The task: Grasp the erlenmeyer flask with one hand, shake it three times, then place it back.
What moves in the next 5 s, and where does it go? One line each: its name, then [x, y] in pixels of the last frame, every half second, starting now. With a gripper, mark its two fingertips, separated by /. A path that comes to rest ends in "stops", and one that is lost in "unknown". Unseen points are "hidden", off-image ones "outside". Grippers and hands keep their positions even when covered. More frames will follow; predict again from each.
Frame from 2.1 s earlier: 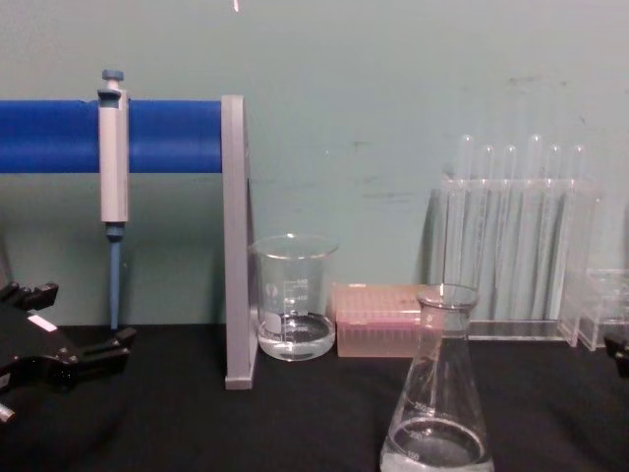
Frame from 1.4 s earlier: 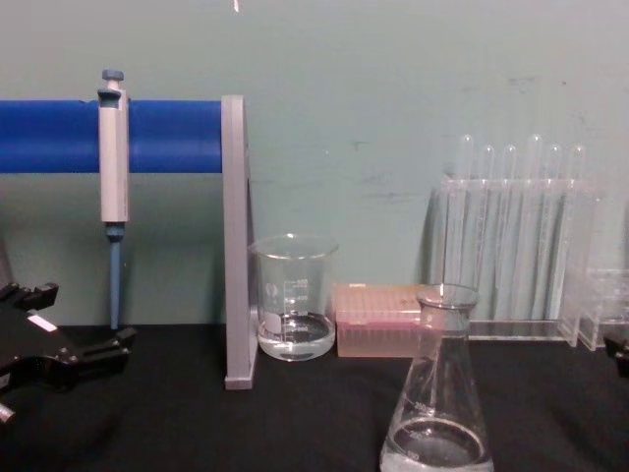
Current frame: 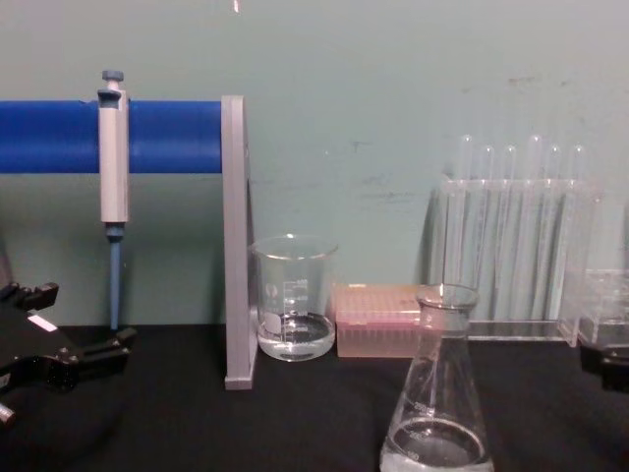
robot's right gripper: [587, 352]/outside [537, 366]/[597, 329] [460, 371]/[520, 335] [417, 353]/[483, 322] [392, 353]/[458, 323] [388, 348]/[454, 318] [392, 345]/[459, 316] [391, 345]/[458, 316] [391, 343]/[455, 315] [404, 337]/[441, 320] [409, 333]/[439, 320]

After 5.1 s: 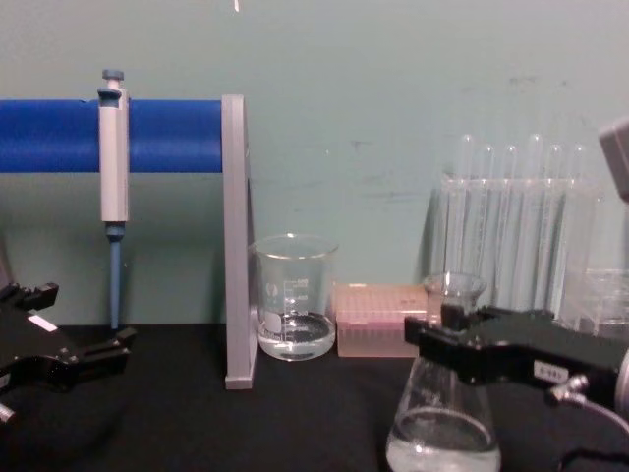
glass erlenmeyer flask: [446, 387] [472, 316] [476, 306] [392, 323] [336, 341] [372, 329] [463, 302] [539, 295] [524, 297] [455, 301] [386, 312]
robot's right gripper: [412, 324]/[443, 312] [442, 249]/[475, 240] [445, 239]/[479, 229] [363, 250]/[396, 239] [284, 273]/[318, 259] [308, 259]/[342, 247] [437, 231]/[470, 222] [519, 229]/[554, 220] [505, 229]/[539, 220] [428, 229]/[462, 221] [354, 240]/[387, 229]

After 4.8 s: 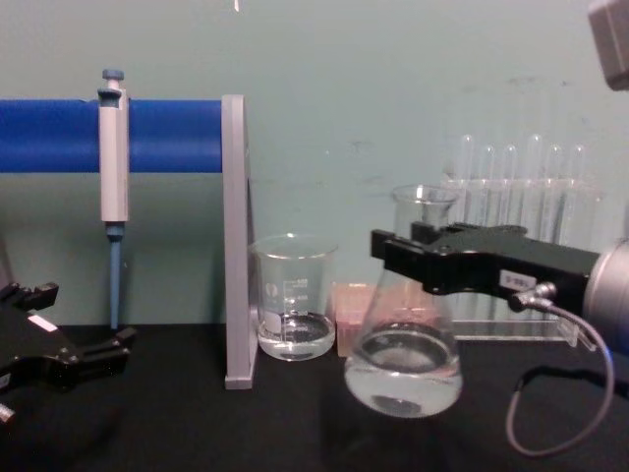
glass erlenmeyer flask: [409, 307] [351, 320] [374, 311] [418, 297] [500, 297] [505, 296] [444, 300] [370, 316] [321, 328] [340, 322] [378, 312]
robot's right gripper: [379, 237]/[412, 227] [315, 248]/[348, 236] [304, 248]/[337, 235] [382, 228]/[415, 218] [480, 228]/[515, 220] [482, 226]/[516, 218] [415, 230]/[448, 222] [340, 244]/[373, 233] [276, 254]/[310, 242] [306, 248]/[339, 236] [348, 241]/[382, 230]

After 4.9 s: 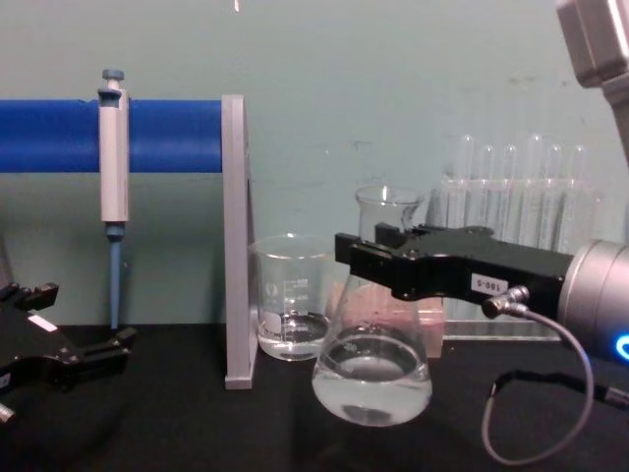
glass erlenmeyer flask: [376, 312] [385, 312] [392, 320] [395, 343] [392, 379] [392, 394] [393, 398] [393, 401] stops
robot's right gripper: [343, 241]/[377, 230] [357, 242]/[391, 232] [360, 244]/[394, 234] [362, 273]/[395, 262] [358, 313]/[390, 301] [358, 328]/[390, 315] [360, 331]/[392, 319] [358, 331]/[392, 318] [341, 338]/[407, 312] [343, 339]/[413, 312] [395, 351]/[462, 321]

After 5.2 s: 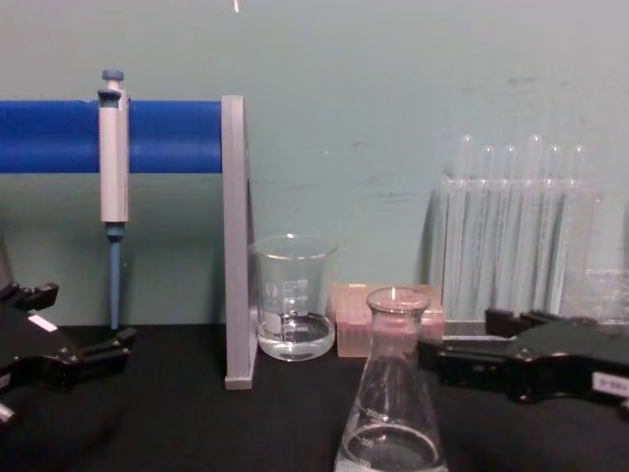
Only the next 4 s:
robot's right gripper: [421, 348]/[487, 317] [478, 306]/[553, 283] [490, 330]/[567, 310] stops

